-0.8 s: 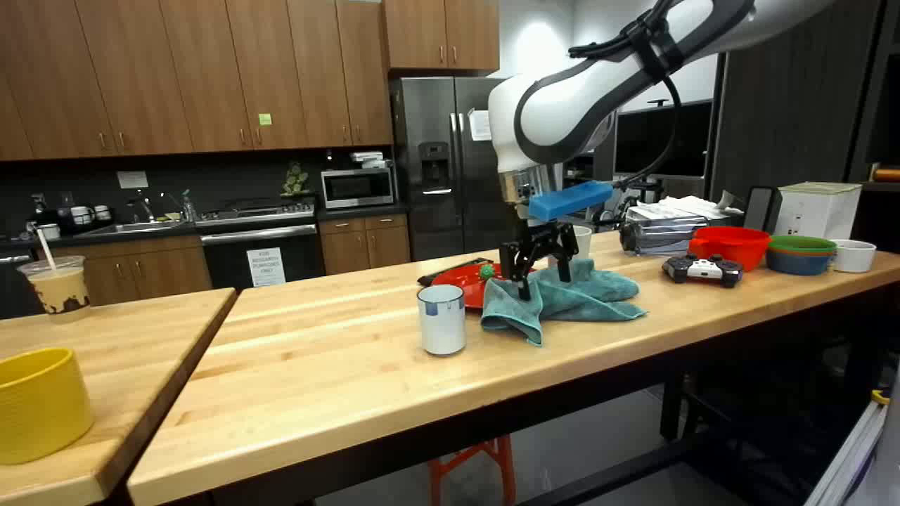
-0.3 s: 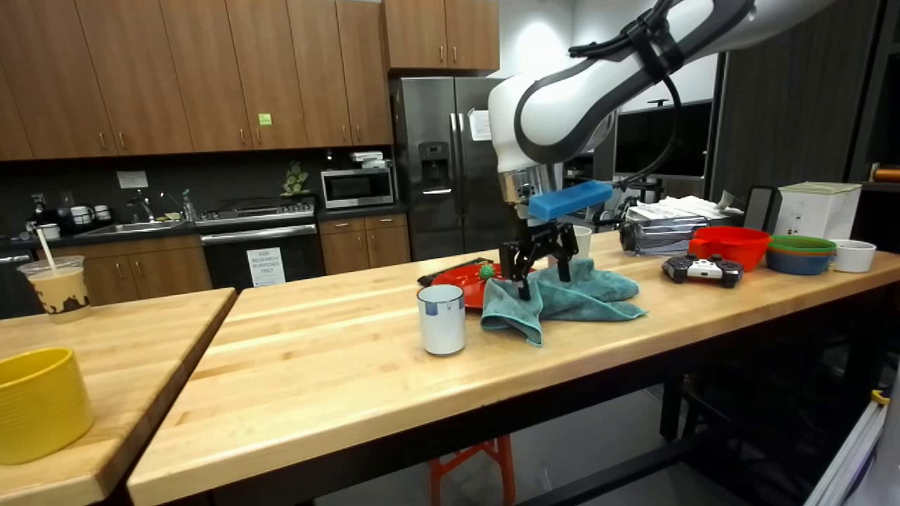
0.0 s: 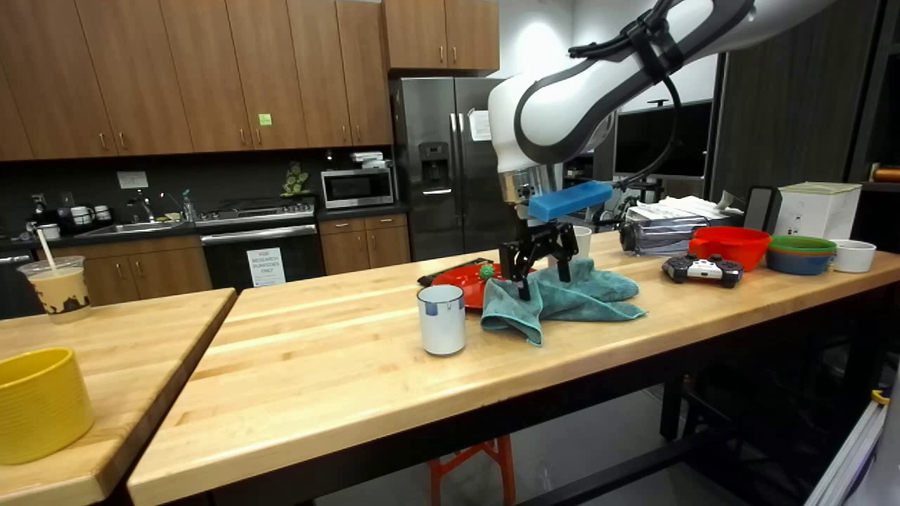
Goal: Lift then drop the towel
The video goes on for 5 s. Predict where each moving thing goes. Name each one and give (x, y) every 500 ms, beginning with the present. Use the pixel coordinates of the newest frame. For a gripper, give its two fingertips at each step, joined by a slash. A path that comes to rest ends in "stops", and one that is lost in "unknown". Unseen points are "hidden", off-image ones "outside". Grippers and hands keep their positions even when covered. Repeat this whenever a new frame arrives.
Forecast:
teal towel: (560, 297) (560, 297) (560, 297) (558, 298) (557, 299) (558, 299) (563, 298) (568, 295) (574, 291) (579, 288) (582, 282)
gripper: (565, 282)/(529, 299) (565, 282)/(528, 299) (565, 284)/(529, 302) (554, 297)/(522, 319) (536, 311)/(521, 322) (531, 315)/(527, 318) (534, 312)/(530, 315) (535, 312)/(531, 314) (532, 303)/(527, 305) (544, 284)/(539, 286) (553, 267)/(549, 269)

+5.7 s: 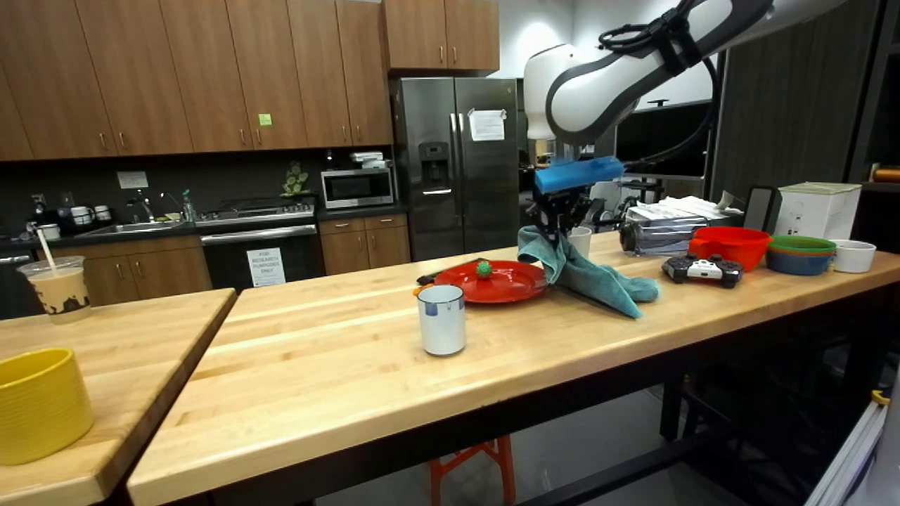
teal towel: (584, 273) (583, 274) (582, 289) (581, 292) (572, 302) (566, 307) stops
gripper: (562, 248)/(558, 249) (565, 246)/(560, 247) (554, 279)/(549, 281) (549, 293)/(544, 294) (536, 311)/(532, 312) (531, 320)/(526, 321) (543, 316)/(520, 323) (550, 309)/(513, 321) (551, 309)/(512, 322) (549, 301)/(511, 313) (551, 292)/(511, 302)

